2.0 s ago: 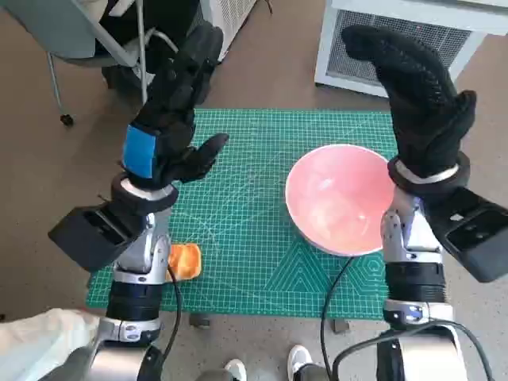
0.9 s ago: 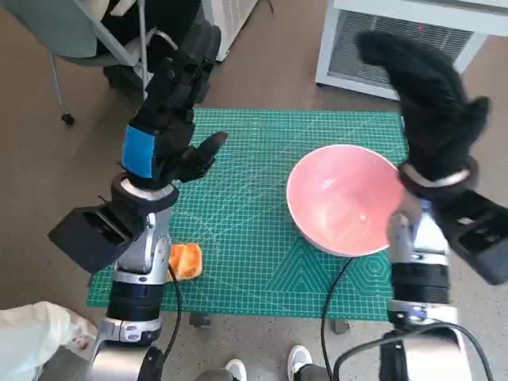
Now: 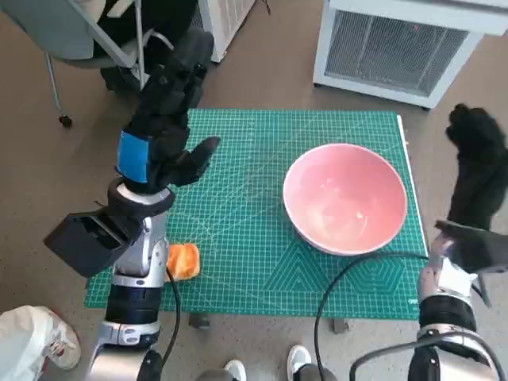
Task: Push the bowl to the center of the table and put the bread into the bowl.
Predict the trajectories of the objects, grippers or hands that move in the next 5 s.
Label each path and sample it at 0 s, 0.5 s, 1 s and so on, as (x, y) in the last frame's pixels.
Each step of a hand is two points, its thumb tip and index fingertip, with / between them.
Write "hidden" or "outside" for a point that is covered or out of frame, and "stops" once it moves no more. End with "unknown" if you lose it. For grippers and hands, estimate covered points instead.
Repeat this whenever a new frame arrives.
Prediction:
pink bowl: (347, 200) (347, 200) (334, 195) (310, 189) (296, 184) stops
oblong bread roll: (167, 263) (167, 263) (167, 263) (167, 263) (167, 263) (167, 263) (167, 263) (167, 263) (167, 263) (167, 259) (168, 249)
left robot hand: (217, 140)/(208, 35) (209, 139)/(199, 37) (206, 142)/(195, 40) (202, 145)/(188, 46) (194, 151)/(180, 52) (171, 195)/(162, 105) (160, 250)/(167, 172) (164, 285)/(181, 217) (180, 286)/(194, 224) (188, 278)/(197, 223) (188, 269)/(198, 222)
right robot hand: (506, 151)/(468, 112) (464, 163)/(426, 145) (438, 154)/(403, 142) (423, 138)/(387, 125) (405, 119)/(367, 110) (412, 97)/(371, 84) (443, 94)/(368, 55) (465, 103)/(362, 43) (466, 116)/(358, 52) (463, 118)/(357, 55) (461, 119)/(355, 58)

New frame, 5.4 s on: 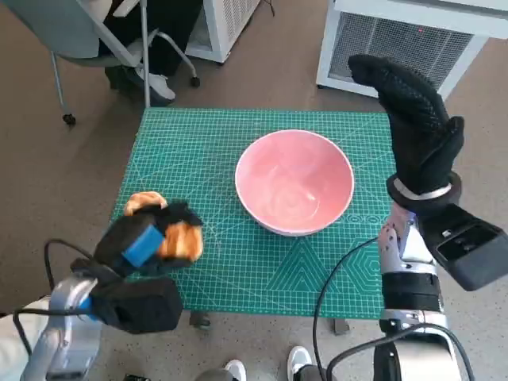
oblong bread roll: (169, 240) (213, 179) (248, 129) hidden hidden hidden (292, 191) stops
round bread bun: (146, 212) hidden hidden hidden (146, 212) (146, 212) (146, 212) (146, 212) (146, 212) (146, 212) (155, 200)
left robot hand: (188, 263)/(199, 221) (233, 203)/(247, 154) (270, 158)/(289, 105) (281, 171)/(305, 131) (280, 182)/(308, 147) (231, 181)/(256, 124) (181, 181)/(205, 101) (140, 206)/(156, 129) (131, 229)/(146, 164) (145, 236)/(160, 187) (164, 220)/(177, 180)
right robot hand: (459, 120)/(353, 61) (464, 122)/(356, 62) (469, 123)/(359, 63) (470, 125)/(358, 65) (471, 127)/(358, 67) (471, 130)/(356, 69) (471, 133)/(355, 71) (462, 133)/(350, 74) (455, 129)/(344, 74) (457, 126)/(344, 71) (464, 126)/(348, 69)

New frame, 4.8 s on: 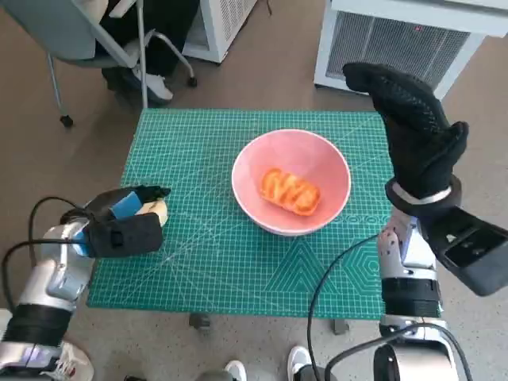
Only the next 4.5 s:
round bread bun: (146, 212) (168, 183) (190, 154) (217, 135) (268, 159) hidden (270, 204) stops
left robot hand: (156, 230)/(168, 191) (177, 204)/(190, 164) (198, 177)/(212, 136) (224, 160)/(241, 119) (271, 181)/(295, 149) (289, 195)/(313, 162) (295, 182)/(313, 115) (276, 159)/(282, 65) (239, 141)/(228, 34) (231, 142)/(220, 38)
right robot hand: (463, 125)/(348, 69) (465, 126)/(349, 69) (467, 126)/(349, 69) (467, 127)/(350, 70) (462, 130)/(348, 72) (464, 131)/(349, 74) (476, 127)/(358, 66) (479, 114)/(360, 51) (474, 99)/(356, 35) (467, 102)/(351, 36)

